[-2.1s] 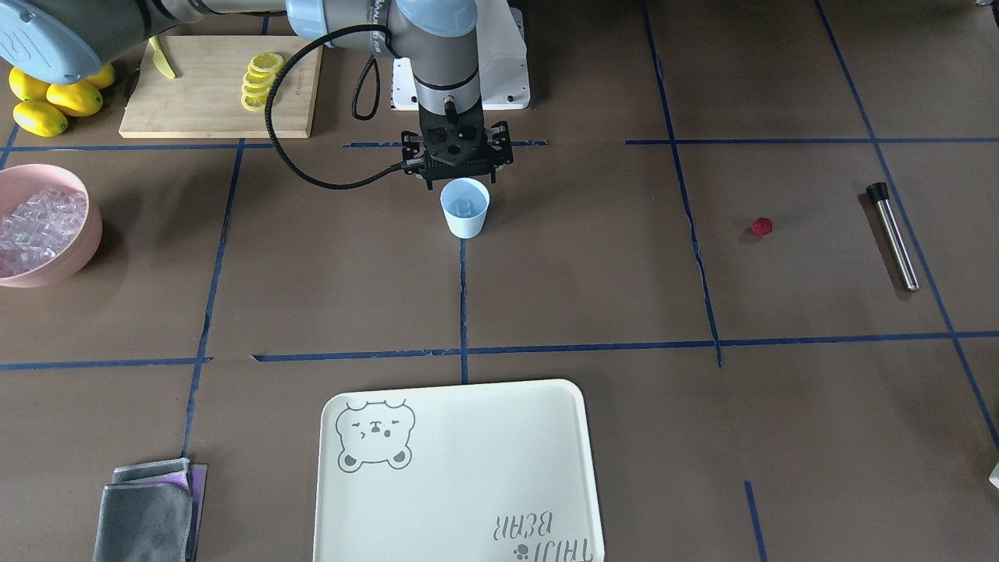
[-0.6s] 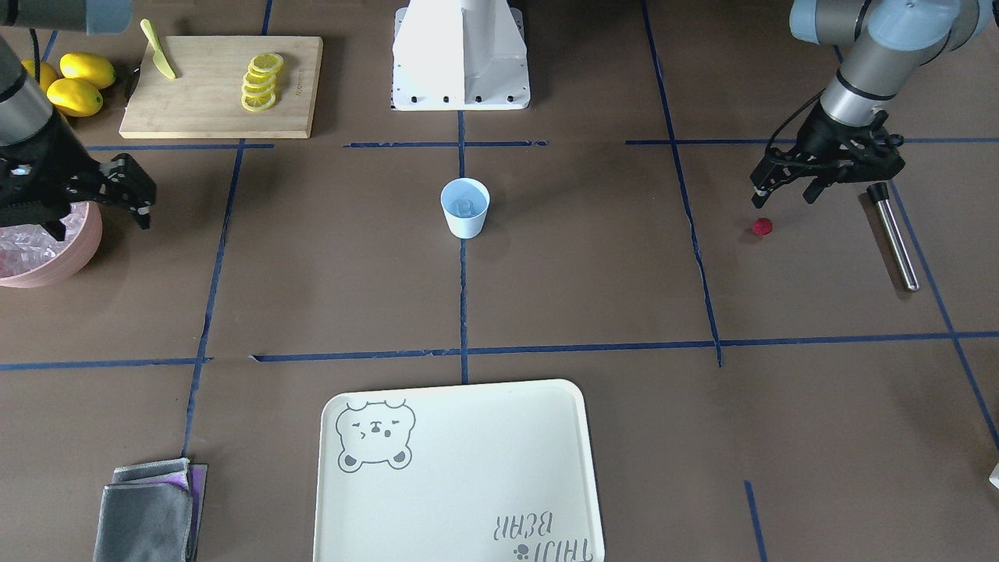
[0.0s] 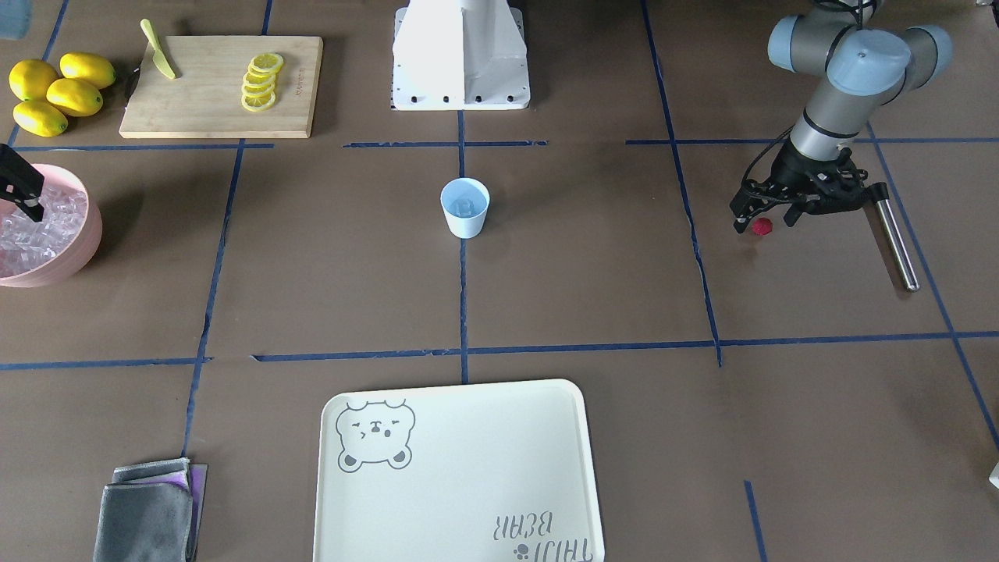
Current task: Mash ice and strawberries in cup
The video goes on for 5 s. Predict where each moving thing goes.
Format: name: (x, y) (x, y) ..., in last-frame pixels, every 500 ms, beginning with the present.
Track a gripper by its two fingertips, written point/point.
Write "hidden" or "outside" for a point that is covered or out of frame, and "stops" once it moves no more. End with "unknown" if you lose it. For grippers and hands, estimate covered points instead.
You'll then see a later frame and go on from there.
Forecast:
red strawberry: (762, 226) (762, 226) (762, 226) (762, 225) (764, 224) (765, 222) (738, 182) (653, 171) (557, 167) (487, 169) (471, 184)
robot's left gripper: (785, 224)/(739, 229) (789, 228)/(745, 234) (786, 228)/(744, 233) (780, 228)/(741, 232) (775, 228)/(746, 231) (771, 223)/(754, 225) (749, 186)/(731, 187) (655, 147)/(634, 150) (541, 145)/(520, 148) (487, 177)/(467, 180) (475, 190)/(455, 192)
robot's right gripper: (40, 218)/outside (5, 209)/outside (3, 207)/outside (3, 207)/outside (3, 207)/outside (4, 207)/outside outside outside outside outside outside

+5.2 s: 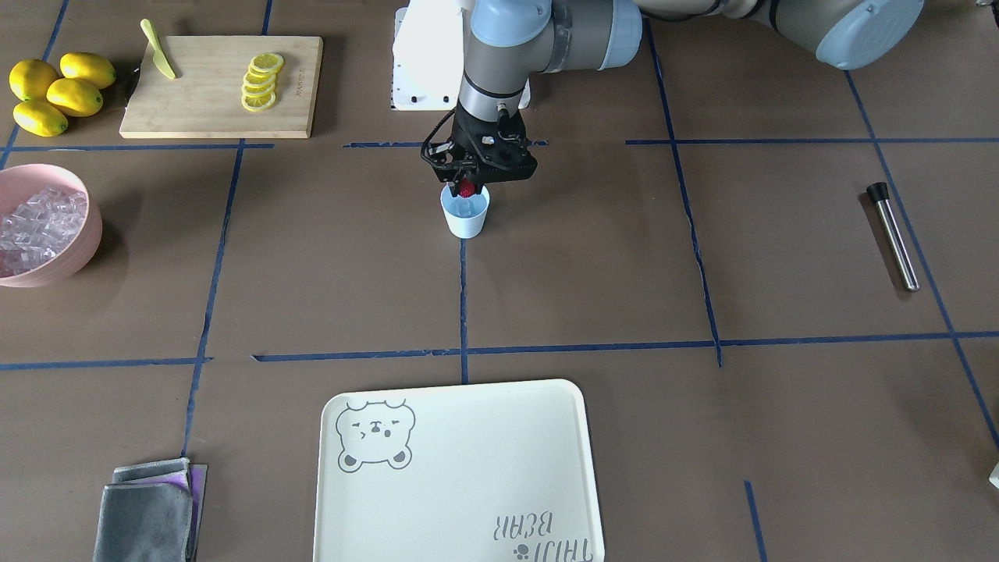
red strawberry: (465, 189) (467, 210) stops
robot's left gripper: (475, 190)/(454, 192) (488, 187)/(443, 191) (513, 178)/(458, 181) (606, 162)/(547, 161) (706, 183)/(644, 180) (847, 191)/(782, 187) (953, 217)/(889, 213) (989, 246)/(930, 244) (990, 252)/(938, 254) (967, 260)/(921, 266) (930, 260)/(887, 264)

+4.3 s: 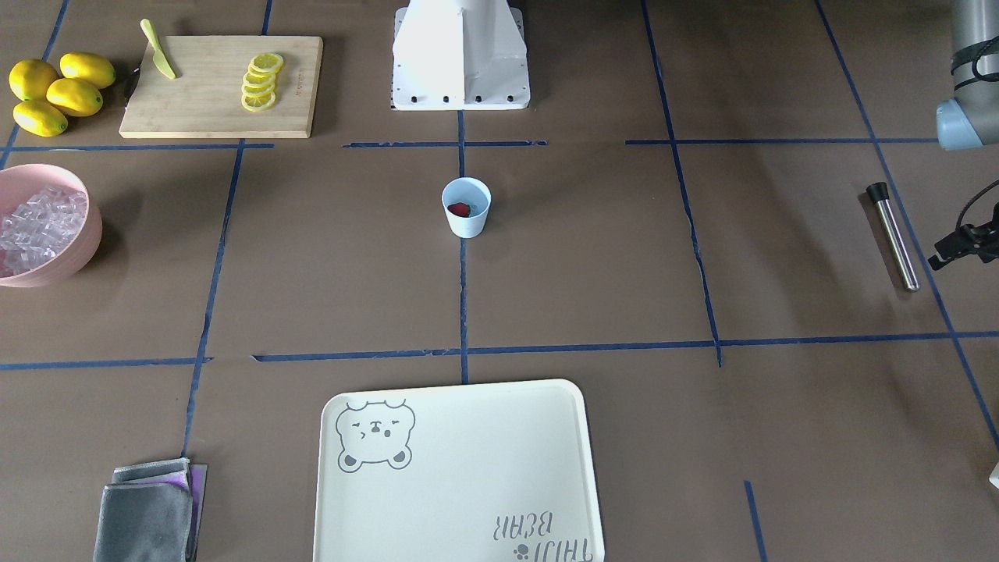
steel muddler with black tip: (893, 236) (893, 236) (893, 236) (893, 236) (893, 236) (893, 236) (892, 236) (888, 236) (879, 229) (866, 215) (859, 210)
robot's left gripper: (980, 260)/(933, 265) (936, 260)/(892, 265) (927, 258)/(886, 262) (923, 259)/(886, 262) (921, 259)/(885, 261) (919, 259)/(883, 261) (913, 260)/(885, 262) (903, 263)/(890, 264) (886, 258)/(872, 257) (877, 245)/(861, 239) (879, 238)/(858, 229)

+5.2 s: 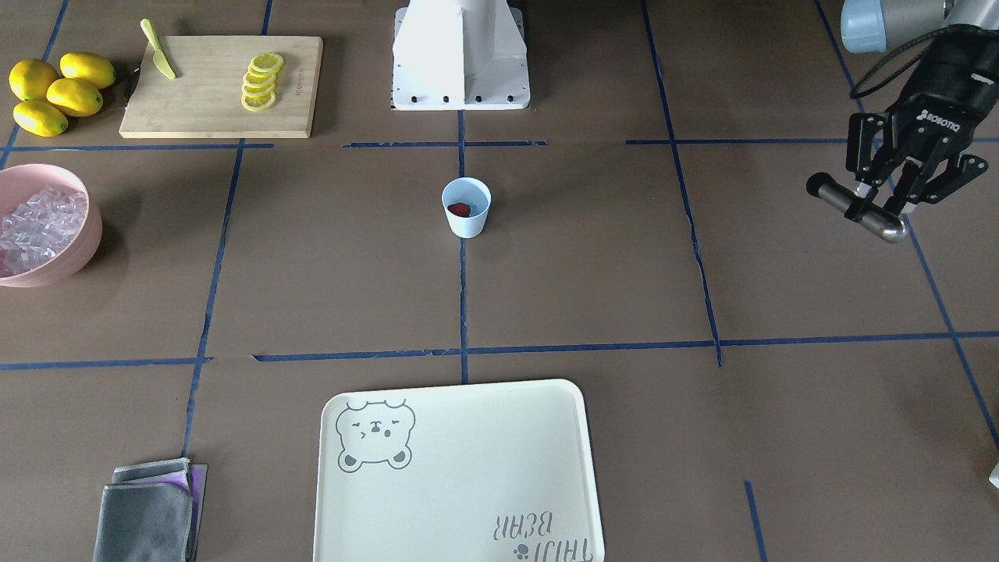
steel muddler with black tip: (857, 208) (807, 198) (685, 189) (571, 178) (529, 164) (488, 150) (471, 149) (466, 156) (464, 164) (466, 177) (467, 182)
robot's left gripper: (874, 233)/(851, 224) (832, 214)/(807, 202) (652, 192)/(633, 179) (574, 180)/(557, 165) (518, 151)/(503, 135) (480, 146)/(466, 131) (468, 152)/(454, 137) (468, 159)/(454, 144) (462, 162)/(449, 148) (465, 176)/(451, 162) (464, 186)/(450, 173)

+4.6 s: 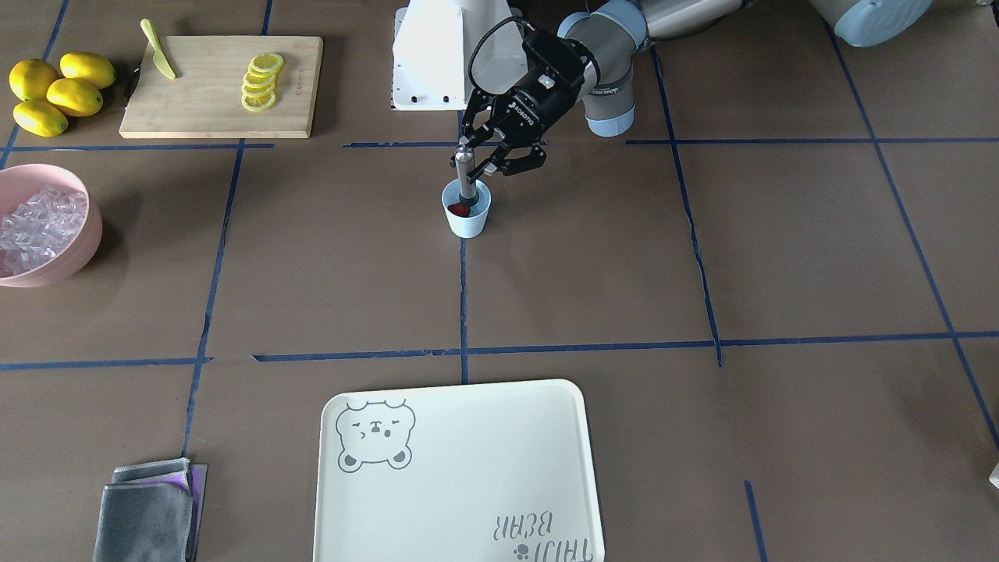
steel muddler with black tip: (467, 180) (467, 183) (467, 187) (467, 190) (456, 173) (518, 205) (598, 251) (706, 273) (797, 267) (840, 251) (871, 244)
robot's left gripper: (464, 179)/(450, 166) (464, 189)/(450, 175) (464, 192)/(450, 179) (464, 193)/(450, 181) (454, 178)/(440, 164) (465, 154)/(449, 138) (561, 249)/(541, 233) (733, 322)/(713, 313) (818, 291)/(803, 288) (858, 269)/(844, 269) (882, 273)/(868, 272)

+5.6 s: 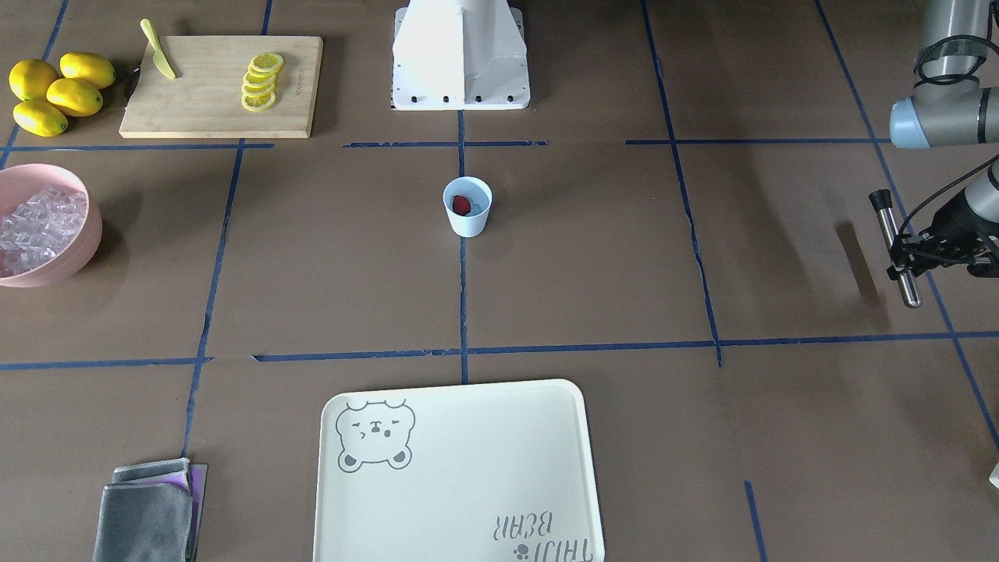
robot's left gripper: (906, 276)/(891, 276) (918, 268)/(903, 268) (924, 266)/(904, 267) (949, 265)/(899, 266) outside/(952, 253) outside/(997, 205) outside outside outside stops

